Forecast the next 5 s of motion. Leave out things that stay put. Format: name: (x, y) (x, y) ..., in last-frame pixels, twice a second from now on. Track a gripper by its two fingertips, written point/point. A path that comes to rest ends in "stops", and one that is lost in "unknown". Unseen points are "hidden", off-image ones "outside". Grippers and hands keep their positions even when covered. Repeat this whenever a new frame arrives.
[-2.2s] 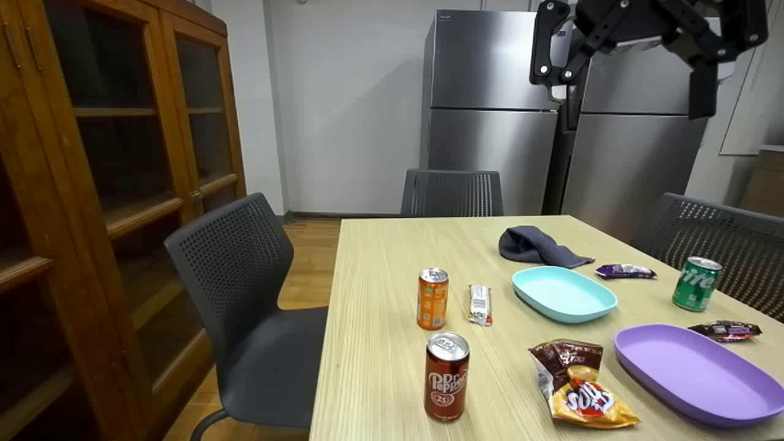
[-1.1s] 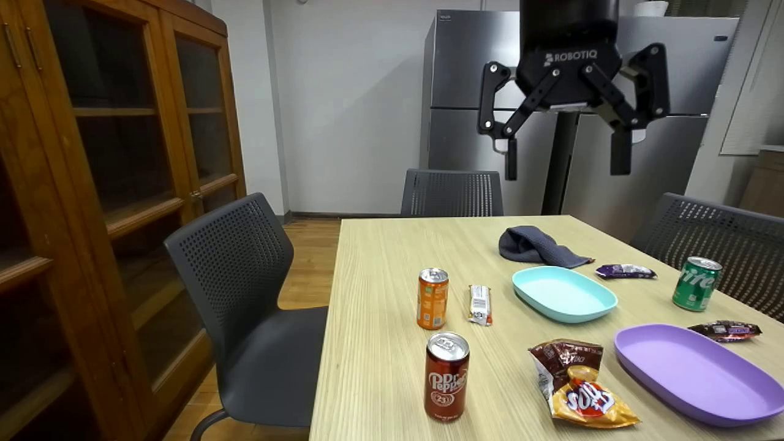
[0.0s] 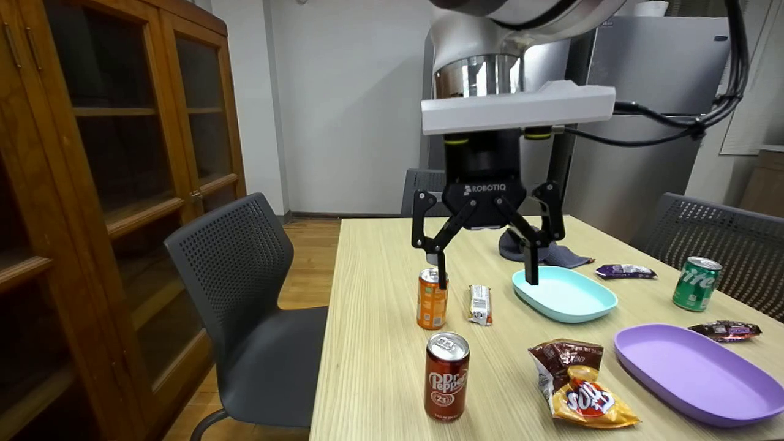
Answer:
gripper: (527, 280)/(447, 286) (502, 314)/(425, 320) (493, 330)/(422, 339) (489, 330)/(419, 341) (490, 331)/(419, 342) (471, 338)/(403, 346) (476, 342)/(411, 352) (476, 344)/(413, 353) (478, 350)/(416, 358) (479, 355)/(419, 363) (470, 361)/(428, 367)

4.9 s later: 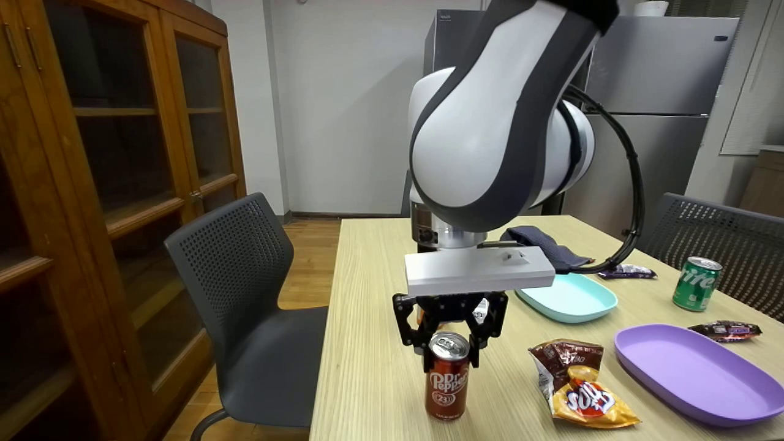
Dr Pepper can: (447, 376) (447, 373) (467, 348) (488, 321) (508, 295) (519, 278) (532, 260) (546, 246) (546, 255) (542, 270) (545, 276)
gripper: (470, 361)/(428, 367) (469, 358)/(428, 365) (481, 328)/(440, 333) (509, 305)/(469, 308) (529, 284)/(490, 284) (539, 270)/(503, 269) (552, 251)/(518, 249) (567, 235)/(534, 233) (565, 248)/(535, 246) (560, 265)/(531, 263) (558, 268)/(528, 266)

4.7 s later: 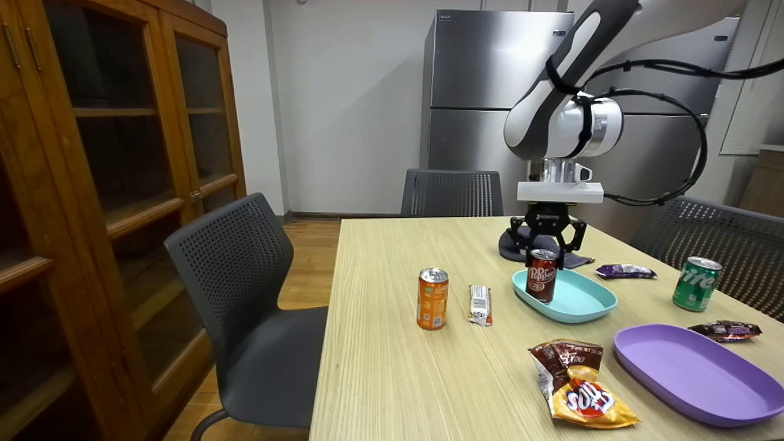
Dr Pepper can: (541, 276) (548, 276) (555, 276) stops
gripper: (559, 269)/(529, 267) (560, 266)/(531, 265) (574, 266)/(544, 264) (582, 261)/(538, 258) (585, 245)/(540, 241) (586, 227)/(541, 223) (557, 229)/(513, 225) (535, 241)/(491, 238) (527, 265)/(484, 263) (520, 284)/(476, 282) (511, 293)/(470, 292)

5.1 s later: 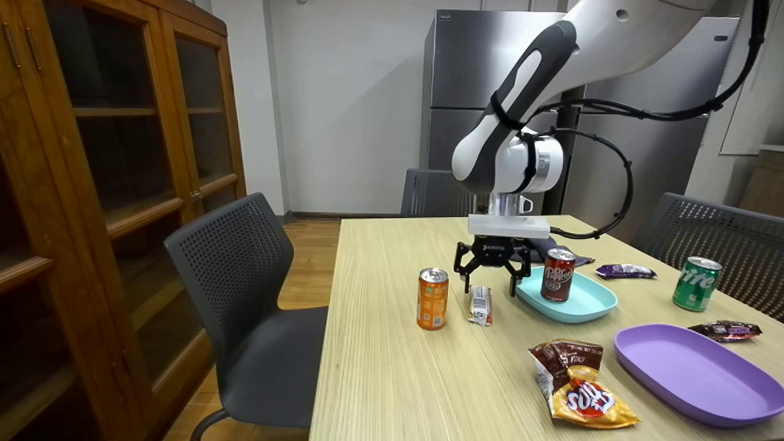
white and yellow snack bar: (480, 305) (480, 305) (480, 305) (480, 304) (483, 293) (497, 282) (513, 292) (544, 303) (585, 309) (626, 316) (650, 329)
gripper: (510, 295)/(469, 293) (502, 301)/(462, 299) (495, 305)/(461, 304) (486, 307)/(468, 307) (489, 296)/(471, 296) (503, 282)/(485, 282) (519, 292)/(499, 294) (542, 307)/(520, 310) (586, 308)/(565, 311) (630, 314)/(610, 318) (657, 327)/(638, 334)

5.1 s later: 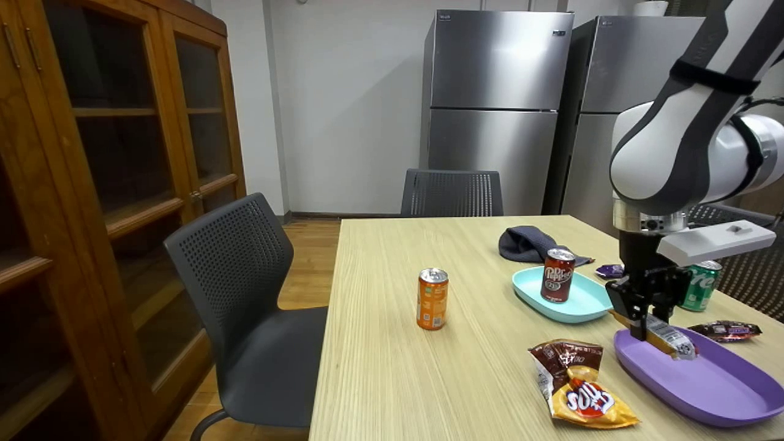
white and yellow snack bar: (655, 333) (663, 349) (666, 357) (664, 364) (661, 370) stops
gripper: (658, 331)/(640, 338) (665, 346)/(647, 353) (669, 354)/(650, 361) (669, 357)/(649, 365) (687, 328)/(646, 343) (702, 313)/(655, 324) (735, 315)/(674, 312) (748, 311)/(679, 303) (747, 311)/(679, 303) (740, 315)/(671, 303) (730, 319)/(664, 302)

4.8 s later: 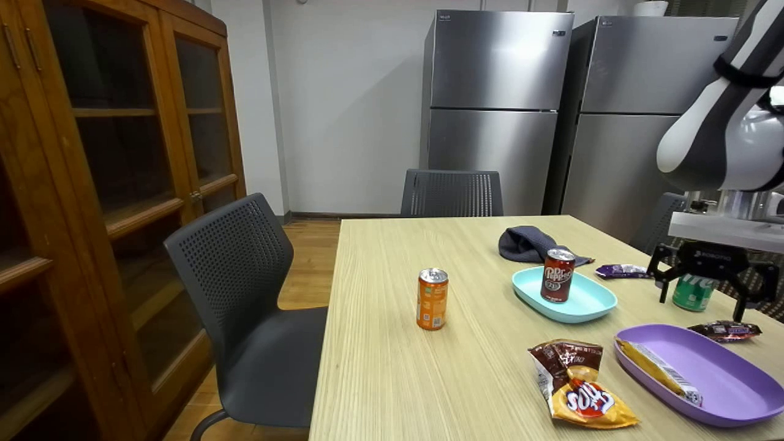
dark brown candy bar: (725, 331) (725, 331) (725, 331) (725, 331) (733, 332) (738, 333) (740, 333) (743, 333) (741, 323) (738, 308) (735, 296)
gripper: (733, 318)/(665, 303) (732, 320)/(668, 301) (746, 328)/(684, 306) (766, 338)/(702, 314) (770, 344)/(710, 321) (753, 341)/(729, 332) (745, 338)/(737, 335) (744, 335)/(737, 333) (741, 312)/(735, 309) (746, 295)/(739, 293) (730, 289)/(723, 287)

